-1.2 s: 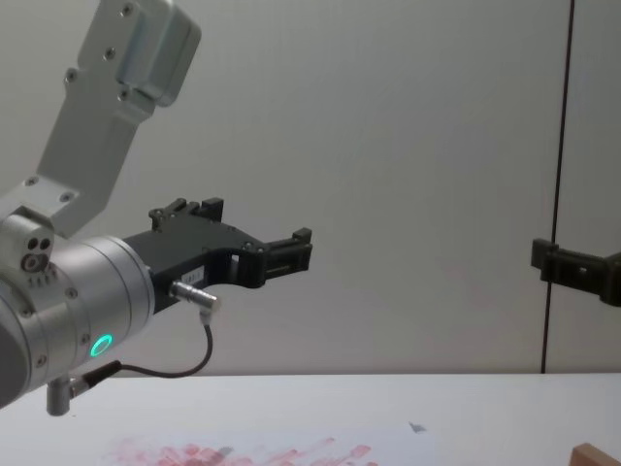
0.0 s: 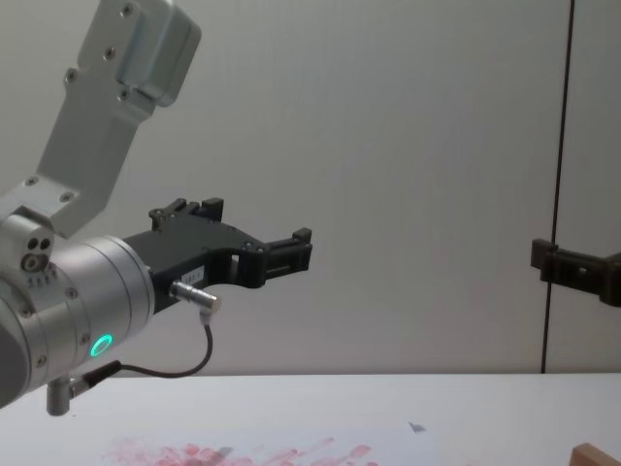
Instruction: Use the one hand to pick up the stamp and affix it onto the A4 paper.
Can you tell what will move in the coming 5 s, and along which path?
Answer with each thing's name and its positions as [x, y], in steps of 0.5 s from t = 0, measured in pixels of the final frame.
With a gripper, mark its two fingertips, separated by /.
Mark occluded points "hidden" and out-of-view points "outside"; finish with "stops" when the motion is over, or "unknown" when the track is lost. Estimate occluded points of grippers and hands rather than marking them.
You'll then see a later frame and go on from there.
wooden stamp: [597, 464] [597, 464] [597, 464] [597, 464] [597, 464] [597, 464] [597, 464] [597, 463] [579, 441] [529, 402] [427, 368]
right gripper: [538, 252]/[619, 238] [541, 262]/[619, 248] [585, 348]/[619, 335] [595, 406]/[619, 396] [602, 442]/[619, 432] outside outside outside outside [506, 416]/[540, 406] [410, 377]/[443, 368]

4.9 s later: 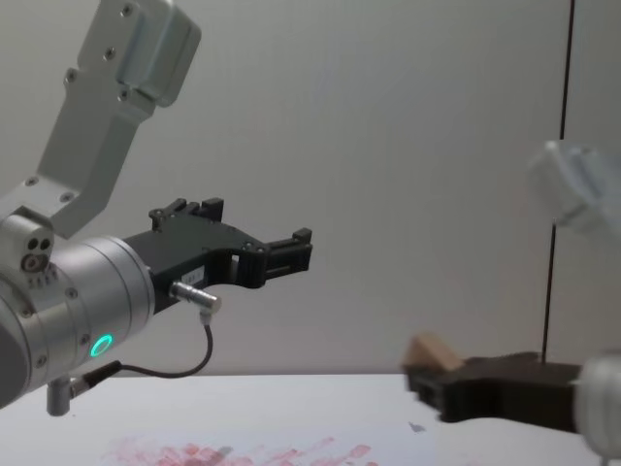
wooden stamp: [433, 361] [402, 396] [371, 430] [341, 464] [387, 413] [434, 360] [492, 378] [552, 414] [612, 450] [611, 458] [609, 464]
right gripper: [410, 377]/[443, 368] outside outside outside outside [423, 363]/[454, 354] [472, 393]/[502, 385] [534, 429]/[561, 423] [596, 464]/[619, 461] outside outside

